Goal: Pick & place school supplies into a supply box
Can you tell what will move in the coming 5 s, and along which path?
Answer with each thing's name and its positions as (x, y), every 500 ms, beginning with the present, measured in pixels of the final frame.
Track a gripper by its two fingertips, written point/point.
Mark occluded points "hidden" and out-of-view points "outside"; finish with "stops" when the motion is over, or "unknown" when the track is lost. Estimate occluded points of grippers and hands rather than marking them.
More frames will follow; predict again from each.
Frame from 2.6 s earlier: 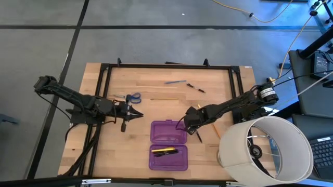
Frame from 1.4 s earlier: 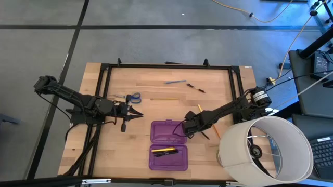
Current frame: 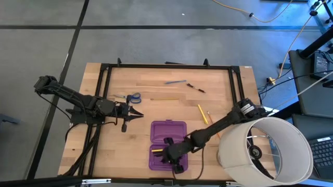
yellow utility knife: (203, 114) (203, 114) (203, 114) (203, 114) (203, 114) (203, 114) (203, 114) (203, 114) (203, 114) (200, 115) (192, 118)
robot's right gripper: (163, 162)/(162, 160) (162, 160)/(162, 159) (163, 162)/(162, 159) (167, 152)/(167, 148) (189, 125)/(191, 122) (202, 118)/(204, 116) (204, 119)/(207, 117) (199, 120)/(205, 116) (199, 120)/(204, 117) (201, 119)/(202, 118) (193, 121)/(194, 120)

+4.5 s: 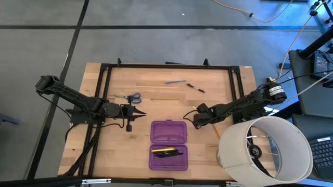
yellow utility knife: (200, 115) (192, 118) (180, 136) (168, 153) (169, 162) stops
robot's right gripper: (201, 119)/(202, 118) (193, 121)/(194, 120) (172, 129)/(172, 128) (171, 154)/(171, 152) (173, 163)/(173, 162) (173, 161)/(173, 159) (175, 162)/(174, 160) (174, 162)/(174, 159) (173, 160)/(173, 157) (180, 145)/(181, 141) (184, 137)/(185, 134)

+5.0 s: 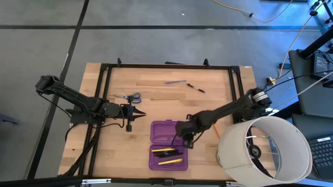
orange pencil: (214, 125) (214, 125) (214, 125) (214, 125) (214, 125) (214, 125) (214, 124) (213, 123) (212, 123) (204, 123) (182, 125)
robot's right gripper: (184, 137)/(185, 134) (198, 119)/(201, 117) (206, 113)/(208, 111) (205, 111)/(210, 108) (205, 112)/(210, 109) (205, 114)/(209, 111) (205, 115)/(207, 113) (205, 114)/(206, 113) (205, 114)/(205, 114) (195, 114)/(195, 114) (172, 117)/(172, 117)

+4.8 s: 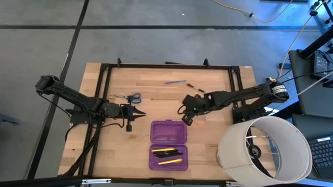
orange pencil: (194, 119) (174, 135) (169, 148) (168, 152) (170, 152) (171, 152) stops
robot's left gripper: (146, 114)/(146, 115) (146, 114)/(146, 115) (146, 114)/(146, 115) (146, 114)/(146, 115) (146, 114)/(146, 115) (146, 114)/(146, 115) (146, 114)/(146, 115) (146, 114)/(146, 115) (147, 113)/(147, 115) (147, 112)/(147, 118) (148, 93)/(150, 98)
robot's right gripper: (183, 113)/(183, 112) (166, 135)/(166, 135) (161, 150)/(161, 150) (158, 152)/(158, 152) (159, 153)/(159, 152) (159, 152)/(159, 151) (167, 140)/(167, 139) (178, 132)/(178, 131) (192, 121)/(192, 121) (195, 120)/(195, 120) (195, 119)/(195, 119)

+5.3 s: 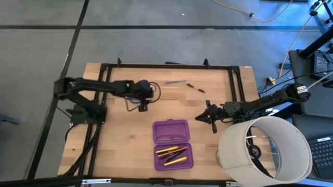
yellow pencil: (164, 99) (164, 99) (164, 99) (164, 99) (164, 101) (164, 109) (171, 131) (174, 145) (174, 153) (174, 156) (173, 156)
robot's left gripper: (152, 96)/(152, 101) (152, 98)/(152, 102) (152, 99)/(152, 102) (151, 100)/(151, 101) (150, 103)/(150, 104) (151, 110)/(151, 111) (159, 134)/(159, 134) (160, 148)/(160, 149) (160, 157)/(160, 158) (159, 158)/(159, 159) (160, 155)/(160, 157)

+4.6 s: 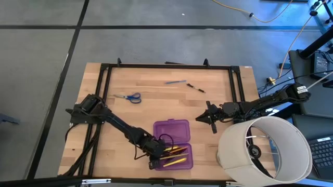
robot's left gripper: (159, 157)/(159, 159) (161, 154)/(161, 156) (158, 141)/(157, 143) (151, 121)/(150, 123) (147, 118)/(147, 119) stops
robot's right gripper: (195, 120)/(195, 119) (195, 120)/(195, 119) (195, 120)/(195, 119) (194, 115)/(194, 115) (194, 112)/(195, 108) (195, 97)/(198, 95) (193, 87)/(196, 85) (192, 88)/(195, 86) (192, 90)/(195, 87) (194, 92)/(196, 90) (195, 92)/(195, 92)

